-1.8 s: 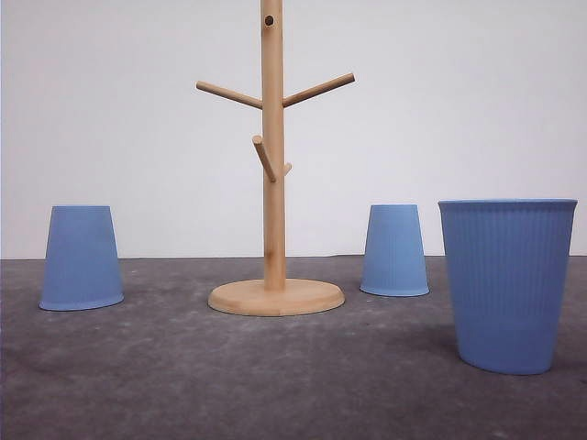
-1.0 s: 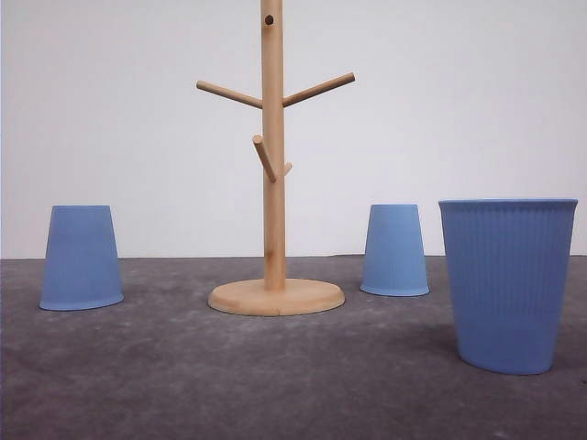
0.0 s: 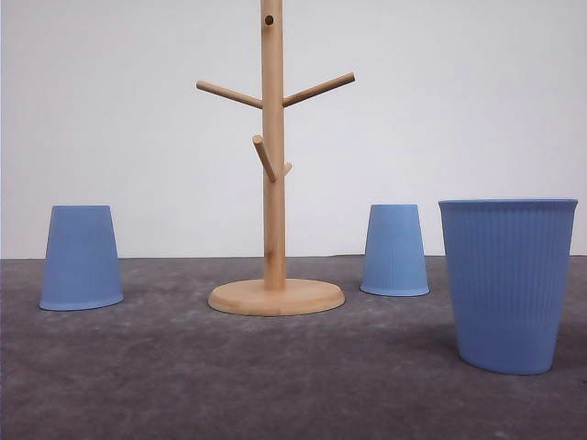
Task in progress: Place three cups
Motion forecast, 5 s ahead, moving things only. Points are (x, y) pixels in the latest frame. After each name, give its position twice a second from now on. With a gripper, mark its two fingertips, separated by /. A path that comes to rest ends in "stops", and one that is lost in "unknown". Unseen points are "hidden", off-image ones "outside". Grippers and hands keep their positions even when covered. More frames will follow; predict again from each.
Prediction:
blue ribbed cup: (82, 258) (82, 258) (82, 258) (82, 258) (82, 258) (83, 258) (85, 243) (97, 204) (117, 153) (137, 101) (169, 91)
left gripper: outside outside (45, 106)/(3, 130) (103, 164)/(21, 182) (125, 209)/(46, 223) (122, 224)/(54, 234) (117, 206)/(53, 213) (120, 165)/(63, 181) (127, 111)/(83, 142) (133, 57)/(102, 103) (159, 47)/(135, 99)

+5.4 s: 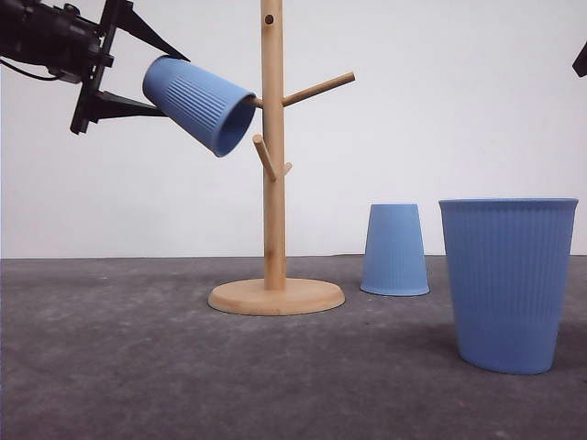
blue ribbed cup: (200, 104) (207, 113) stops
blue ribbed cup: (394, 251) (394, 251) (394, 251) (394, 251) (394, 251) (394, 251) (394, 251) (394, 251) (396, 251) (399, 250) (411, 218)
left gripper: (190, 61)/(169, 115) (197, 57)/(172, 124) (189, 46)/(160, 121) (116, 41)/(62, 80) (94, 69)/(35, 107) (90, 104)/(28, 142) (90, 104)/(27, 143) (90, 104)/(26, 144) stops
right gripper: (576, 71)/(585, 104) (576, 71)/(585, 104) (576, 71)/(585, 104) (576, 71)/(585, 104) (576, 71)/(585, 104) (512, 100)/(553, 129) (425, 140)/(483, 163) (381, 185)/(436, 203) (370, 209)/(425, 221) (373, 220)/(427, 224) (388, 188)/(441, 199)

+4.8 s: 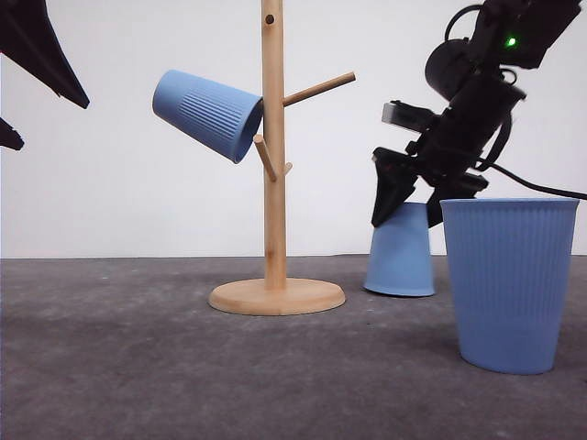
blue ribbed cup: (401, 250) (425, 170) (449, 89) (409, 89) (368, 90) (343, 94) (340, 108) stops
right gripper: (375, 225)/(428, 226) (406, 133)/(460, 157) (437, 40)/(493, 87) (403, 42)/(448, 94) (368, 44)/(403, 100) (347, 47)/(376, 108) (349, 57)/(382, 120) (375, 55)/(407, 117) (425, 55)/(477, 114) (509, 161)/(581, 193) (515, 241)/(564, 259)

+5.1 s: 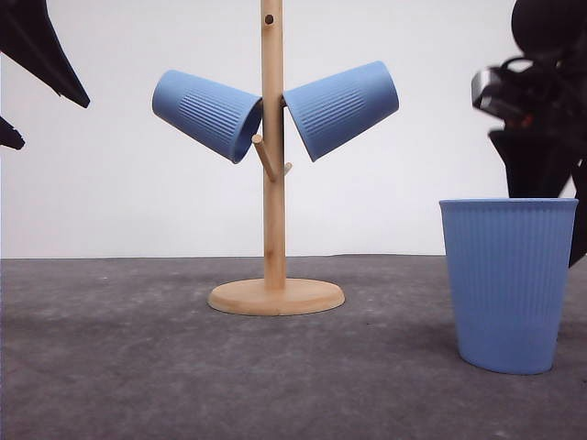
blue ribbed cup: (507, 282) (458, 157) (353, 35) hidden hidden hidden hidden hidden hidden (267, 11) (232, 61)
left gripper: (88, 104)/(23, 145) (122, 30)/(70, 134) (185, 5)/(156, 96) (263, 0)/(250, 44) (307, 0)/(298, 0) (307, 0)/(298, 0) (307, 0)/(295, 0) (309, 0)/(296, 1) (311, 0)/(298, 2) (289, 0)/(269, 65) (261, 9)/(232, 114)
right gripper: (515, 252)/(562, 268) (486, 147)/(514, 167) (391, 44)/(407, 65) (351, 0)/(363, 0) (335, 0)/(347, 0) (330, 0)/(342, 0) (330, 0)/(341, 0) (343, 0)/(354, 8) (357, 0)/(367, 17) (400, 5)/(414, 41) (438, 42)/(454, 86)

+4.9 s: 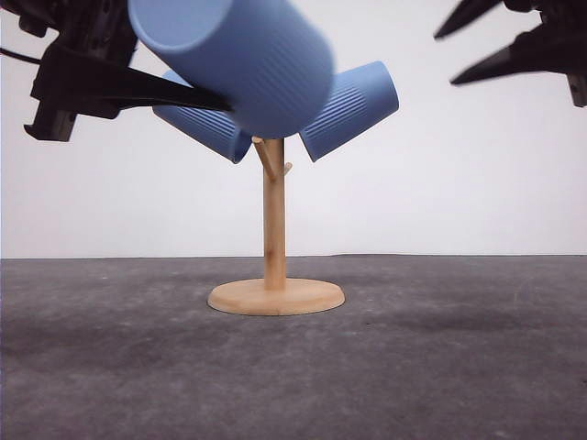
blue ribbed cup: (234, 52) (223, 115) (249, 152) (256, 170) (259, 173) stops
left gripper: (261, 0)/(233, 106) (256, 71)/(227, 163) (276, 112)/(252, 190) (281, 127)/(259, 204) (284, 114)/(259, 206) (285, 98)/(260, 202) (251, 50)/(206, 157) (127, 52)/(77, 105) (39, 122)/(10, 151) (20, 134)/(0, 160) (5, 127)/(0, 153)
right gripper: (436, 37)/(452, 82) (450, 73)/(469, 111) (450, 73)/(469, 111) (450, 73)/(469, 111) (451, 73)/(469, 111) (452, 74)/(470, 111) (453, 74)/(471, 112) (484, 122)/(506, 145) (529, 165)/(555, 173) (549, 193)/(578, 200) (554, 193)/(585, 200)

